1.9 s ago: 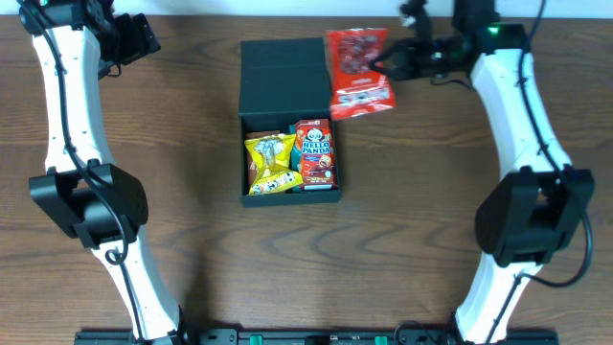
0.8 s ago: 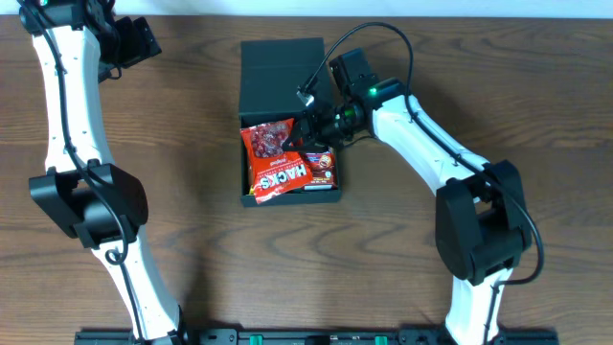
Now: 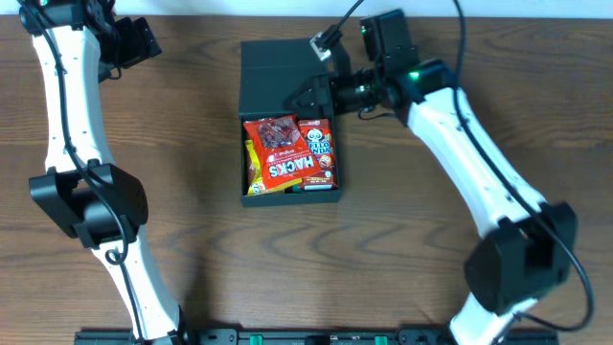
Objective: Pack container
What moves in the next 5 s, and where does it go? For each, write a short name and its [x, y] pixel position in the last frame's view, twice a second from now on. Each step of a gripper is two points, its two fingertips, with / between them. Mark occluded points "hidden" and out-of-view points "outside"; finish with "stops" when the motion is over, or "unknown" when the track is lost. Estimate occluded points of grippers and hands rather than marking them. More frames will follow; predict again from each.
robot's right gripper: [286, 104]/[294, 103] [284, 165]/[284, 165] [280, 177]/[280, 177] [308, 123]/[308, 123] [287, 155]/[287, 155] [297, 147]/[297, 147] [287, 134]/[287, 134] [288, 167]/[288, 167] [265, 171]/[265, 171] [265, 177]/[265, 177] [271, 122]/[271, 122]

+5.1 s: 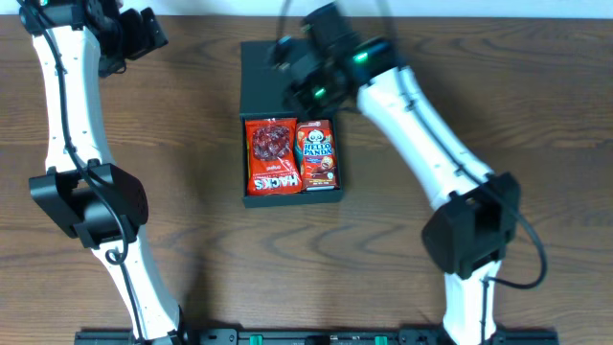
dark green box with hinged lid: [289, 124] [289, 124] [289, 124] [289, 124] [289, 124] [287, 110] [286, 101] [286, 110] [290, 147] [292, 165] [292, 163]
robot's left gripper: [129, 59]/[168, 37] [223, 77]/[224, 76] [236, 77]/[237, 77] [228, 79]/[228, 78] [246, 92]/[246, 91] [252, 86]/[252, 86] [257, 63]/[258, 62] [273, 64]/[274, 63] [283, 96]/[283, 96] [274, 89]/[275, 88] [271, 90]/[272, 90]
robot's right gripper: [291, 99]/[291, 99] [350, 88]/[350, 88] [344, 91]/[344, 91] [347, 85]/[347, 85] [337, 93]/[337, 93] [319, 85]/[319, 85] [320, 63]/[320, 63] [321, 62]/[321, 62] [321, 62]/[321, 62] [354, 44]/[354, 44] [372, 13]/[372, 13]

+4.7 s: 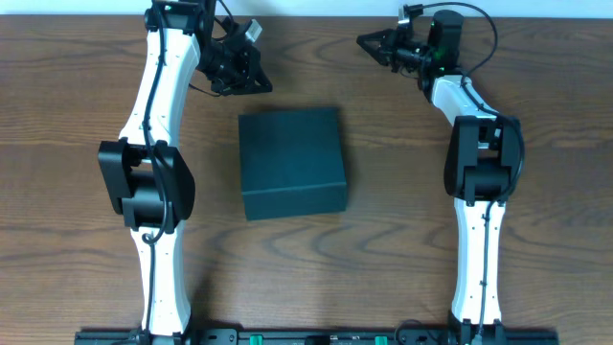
dark green box with hinged lid: [292, 163] [292, 163] [292, 163] [292, 163] [292, 163] [292, 161] [290, 155] [287, 149] stops
robot's left gripper: [270, 89]/[271, 89] [282, 93]/[283, 93] [278, 112]/[278, 112] [282, 128]/[283, 128] [291, 149]/[292, 149] [298, 154]/[298, 154] [296, 154]/[296, 154] [293, 152]/[293, 153] [293, 152]/[294, 152] [293, 152]/[294, 152] [262, 103]/[263, 103]
robot's right gripper: [360, 39]/[360, 39] outside outside [359, 126]/[359, 126] [335, 191]/[335, 191] [324, 198]/[324, 198] [311, 202]/[311, 202] [284, 195]/[284, 195] [275, 199]/[275, 199] [279, 195]/[279, 195] [359, 144]/[360, 144]

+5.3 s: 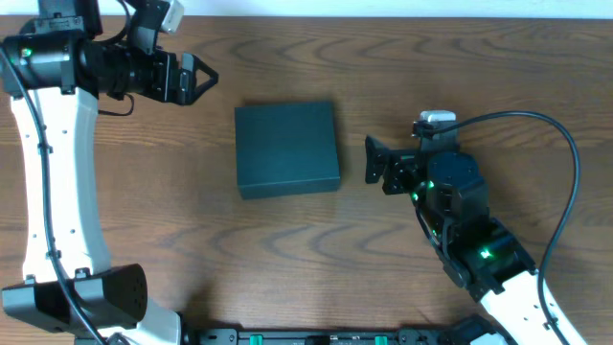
robot's left gripper: [178, 68]/[217, 78] [159, 78]/[204, 88] [124, 93]/[178, 105] [105, 164]/[167, 170] [145, 220]/[196, 219] [147, 224]/[194, 217] [145, 219]/[191, 211] stops
robot's right gripper: [367, 138]/[417, 135] [372, 169]/[421, 166] [373, 174]/[422, 171] [372, 174]/[422, 171] [372, 174]/[422, 171] [372, 174]/[422, 171] [372, 174]/[422, 171] [372, 174]/[422, 171] [372, 174]/[422, 171] [404, 202]/[455, 200] [412, 215]/[461, 213]

